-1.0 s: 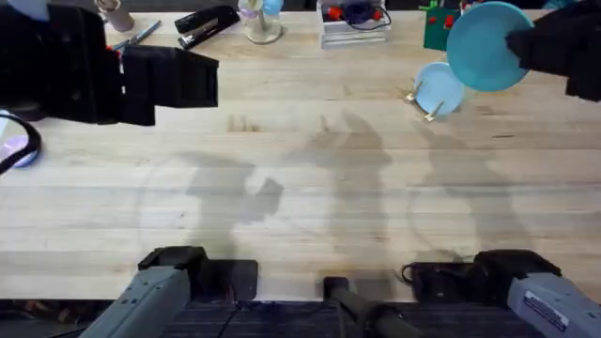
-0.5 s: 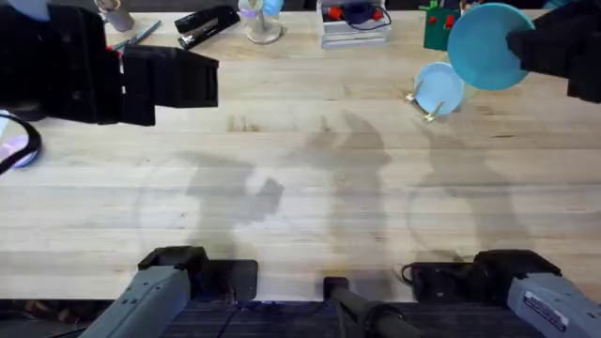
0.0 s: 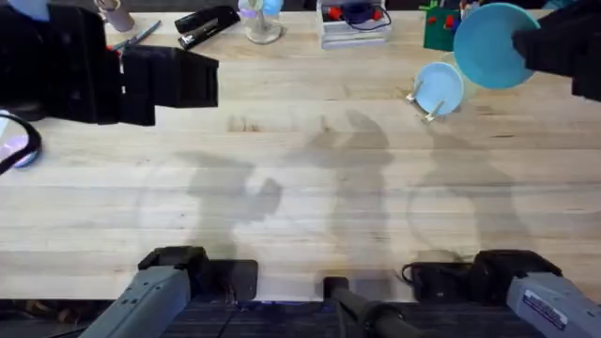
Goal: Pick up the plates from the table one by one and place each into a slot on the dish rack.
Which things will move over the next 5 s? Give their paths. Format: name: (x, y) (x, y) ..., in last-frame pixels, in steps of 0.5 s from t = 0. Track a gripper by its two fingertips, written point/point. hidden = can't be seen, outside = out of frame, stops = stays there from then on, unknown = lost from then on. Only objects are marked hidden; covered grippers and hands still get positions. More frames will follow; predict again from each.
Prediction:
teal plate: (497, 45) (498, 49) (500, 52) (499, 50) (494, 50) (491, 49) (489, 49) (485, 52) (477, 60) (470, 67) (469, 68)
robot's right gripper: (521, 32)/(521, 32) (524, 33)/(524, 33) (520, 38)/(520, 38) (516, 35)/(516, 35) (515, 31)/(515, 31) (510, 31)/(510, 31) (505, 34)/(505, 34) (503, 36)/(503, 36) (491, 45)/(491, 45) (483, 52)/(483, 52) (480, 55)/(480, 55)

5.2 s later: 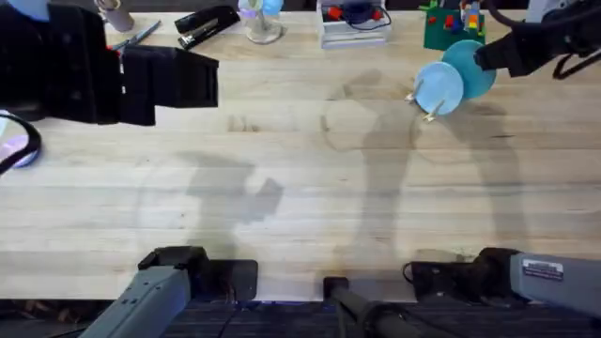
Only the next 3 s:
teal plate: (469, 69) (466, 71) (464, 74) (458, 77) (452, 80) stops
robot's right gripper: (480, 55)/(480, 55) (478, 58)/(478, 58) (475, 61)/(475, 61) (474, 62)/(476, 60) (468, 64)/(487, 52) (490, 34)/outside (536, 5)/outside

